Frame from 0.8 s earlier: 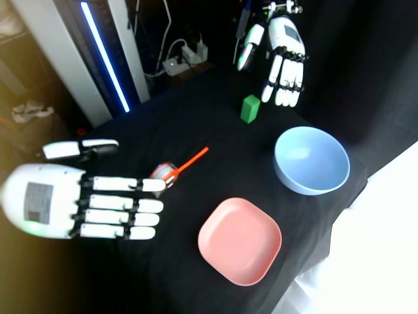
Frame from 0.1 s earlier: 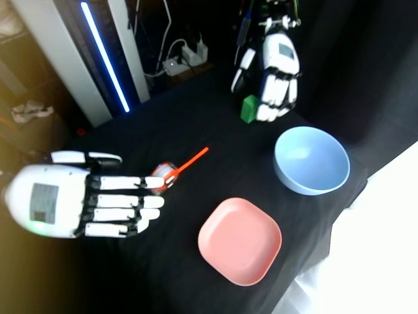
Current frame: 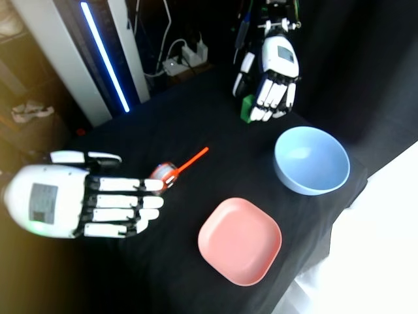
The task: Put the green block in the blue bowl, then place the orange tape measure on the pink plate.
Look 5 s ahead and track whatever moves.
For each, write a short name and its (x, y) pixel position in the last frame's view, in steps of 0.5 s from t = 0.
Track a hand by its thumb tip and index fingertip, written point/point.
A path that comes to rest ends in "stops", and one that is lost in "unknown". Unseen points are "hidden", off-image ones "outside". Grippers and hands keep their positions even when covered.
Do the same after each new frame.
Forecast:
green block: (250, 109) (249, 107) (256, 107) (275, 127) (295, 148) (304, 160) (305, 165) stops
orange tape measure: (164, 177) (164, 177) (164, 177) (164, 177) (164, 177) (164, 177) (164, 177) (164, 177) (165, 178) (172, 179) (182, 181)
left robot hand: (120, 161)/(163, 184) (121, 163)/(163, 184) (121, 162)/(162, 186) (124, 165)/(164, 186) (127, 167)/(165, 185) (130, 161)/(171, 178) (135, 156)/(180, 169) (146, 159)/(187, 170) (155, 167)/(187, 175) (163, 172)/(192, 178) (172, 171)/(203, 181)
right robot hand: (235, 95)/(253, 119) (239, 101)/(248, 120) (246, 100)/(253, 114) (264, 116)/(282, 136) (282, 133)/(312, 159) (275, 128)/(313, 154) (250, 101)/(290, 123) (241, 86)/(282, 100) (240, 85)/(283, 98) stops

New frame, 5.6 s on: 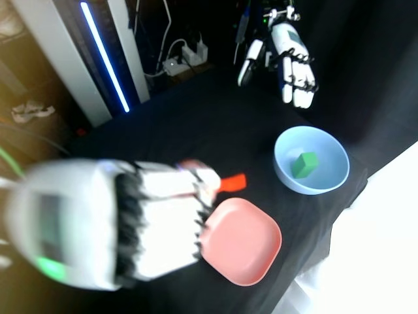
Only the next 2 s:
orange tape measure: (195, 183) (215, 207) (236, 231) (257, 237) (261, 237)
left robot hand: (184, 170)/(217, 185) (202, 192)/(246, 214) (220, 213)/(274, 242) (209, 160)/(291, 190) (137, 95)/(159, 153)
right robot hand: (240, 84)/(287, 102) (239, 86)/(285, 104) (237, 87)/(283, 106) (236, 77)/(284, 89) (243, 56)/(315, 67)

